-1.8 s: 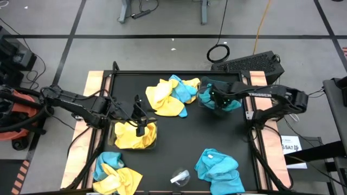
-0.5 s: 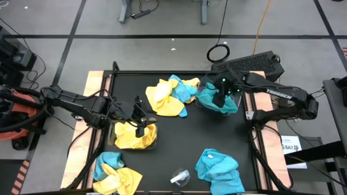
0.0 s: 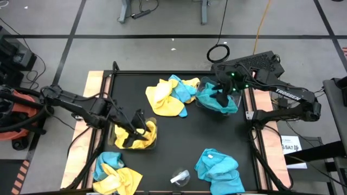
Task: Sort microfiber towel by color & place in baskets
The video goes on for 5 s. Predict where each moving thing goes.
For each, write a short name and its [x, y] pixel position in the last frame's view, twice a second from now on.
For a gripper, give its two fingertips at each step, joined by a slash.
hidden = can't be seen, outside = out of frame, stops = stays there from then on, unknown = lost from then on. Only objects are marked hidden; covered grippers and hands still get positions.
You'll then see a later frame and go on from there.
yellow microfiber towel: [119, 181] [119, 181] [119, 181] [119, 181] [119, 181] [119, 181] [119, 181] [120, 180] [129, 164] [132, 147] [135, 135]
robot's left gripper: [151, 133]/[148, 141] [143, 142]/[140, 150] [143, 143]/[139, 151] [138, 156]/[133, 164] [130, 174]/[125, 182] [122, 183]/[116, 191] [124, 176]/[119, 183] [119, 181]/[119, 181] [127, 162]/[127, 162] [134, 137]/[134, 137] [134, 118]/[134, 118]
robot's right gripper: [209, 96]/[211, 90] [206, 104]/[206, 97] [206, 118]/[205, 111] [207, 128]/[205, 121] [206, 131]/[203, 123] [204, 133]/[201, 125] [204, 133]/[201, 125] [204, 133]/[201, 125] [204, 133]/[201, 124] [203, 131]/[201, 123] [203, 130]/[200, 122]

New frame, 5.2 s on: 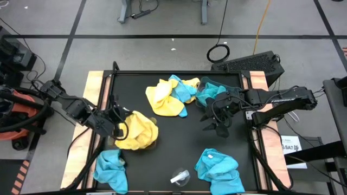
yellow microfiber towel: [137, 131] [139, 134] [141, 138] [141, 138] [138, 138] [138, 139] [138, 139] [137, 139] [137, 138] [137, 136] [136, 134]
robot's left gripper: [134, 113]/[134, 113] [137, 120]/[137, 120] [143, 135]/[143, 135] [142, 136]/[142, 137] [142, 137]/[142, 137] [141, 133]/[140, 138] [138, 138]/[136, 145] [142, 144]/[138, 155] [142, 145]/[139, 152] [139, 147]/[139, 147] [135, 129]/[135, 129]

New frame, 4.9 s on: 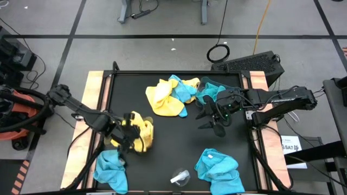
blue microfiber towel: [111, 171] [111, 171] [111, 171] [111, 171] [111, 171] [111, 171] [111, 171] [111, 171] [111, 170] [113, 172] [120, 171]
robot's left gripper: [137, 134]/[137, 134] [136, 130]/[136, 130] [139, 135]/[139, 135] [140, 132]/[139, 137] [133, 129]/[132, 135] [118, 150]/[115, 156] [114, 164]/[111, 170] [114, 167]/[109, 177] [112, 161]/[106, 171] [114, 169]/[114, 169] [118, 169]/[118, 169]

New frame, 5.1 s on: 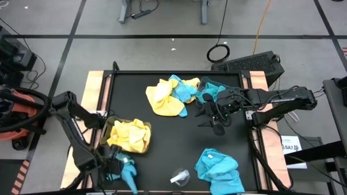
blue microfiber towel: [121, 171] [140, 153] [158, 127] [173, 110] [175, 108] [178, 106] [189, 101] [208, 94] [216, 93] [218, 95] [217, 98]
robot's left gripper: [119, 166]/[119, 166] [135, 146]/[135, 146] [151, 118]/[151, 118] [167, 103]/[167, 103] [178, 105]/[178, 105] [180, 105]/[180, 105] [178, 101]/[178, 107] [173, 101]/[173, 111] [171, 103]/[172, 113] [170, 104]/[171, 115] [170, 106]/[171, 116]
robot's right gripper: [198, 126]/[195, 117] [196, 126]/[193, 117] [190, 120]/[188, 110] [178, 116]/[178, 102] [172, 116]/[172, 103] [172, 107]/[173, 104] [183, 94]/[183, 94] [208, 84]/[208, 84] [221, 83]/[221, 83] [214, 88]/[215, 87] [209, 95]/[209, 95]

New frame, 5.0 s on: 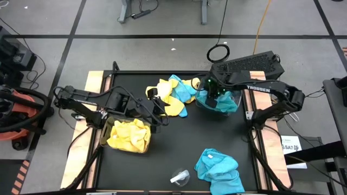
robot's left gripper: [170, 106]/[171, 116] [170, 106]/[171, 116] [170, 106]/[172, 116] [170, 106]/[171, 116] [170, 105]/[171, 115] [170, 105]/[171, 115] [170, 105]/[172, 115] [170, 105]/[172, 115] [171, 104]/[172, 115] [174, 101]/[175, 112] [174, 100]/[175, 110]
robot's right gripper: [209, 94]/[209, 94] [209, 99]/[209, 99] [208, 100]/[210, 98] [207, 96]/[211, 90] [207, 93]/[210, 86] [209, 93]/[209, 93] [211, 99]/[211, 99] [212, 99]/[213, 97] [216, 93]/[219, 90] [219, 99]/[220, 95] [217, 106]/[215, 101]

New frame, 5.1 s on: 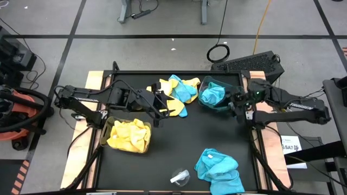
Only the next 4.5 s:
blue microfiber towel: [221, 171] [221, 171] [221, 171] [221, 171] [221, 171] [221, 172] [214, 149] [213, 119] [220, 89] [222, 82]
robot's right gripper: [215, 112]/[213, 107] [213, 141]/[210, 136] [219, 164]/[216, 159] [221, 177]/[218, 169] [219, 178]/[217, 169] [218, 173]/[218, 173] [215, 154]/[215, 154] [222, 109]/[222, 109] [233, 76]/[233, 76] [240, 67]/[240, 67]

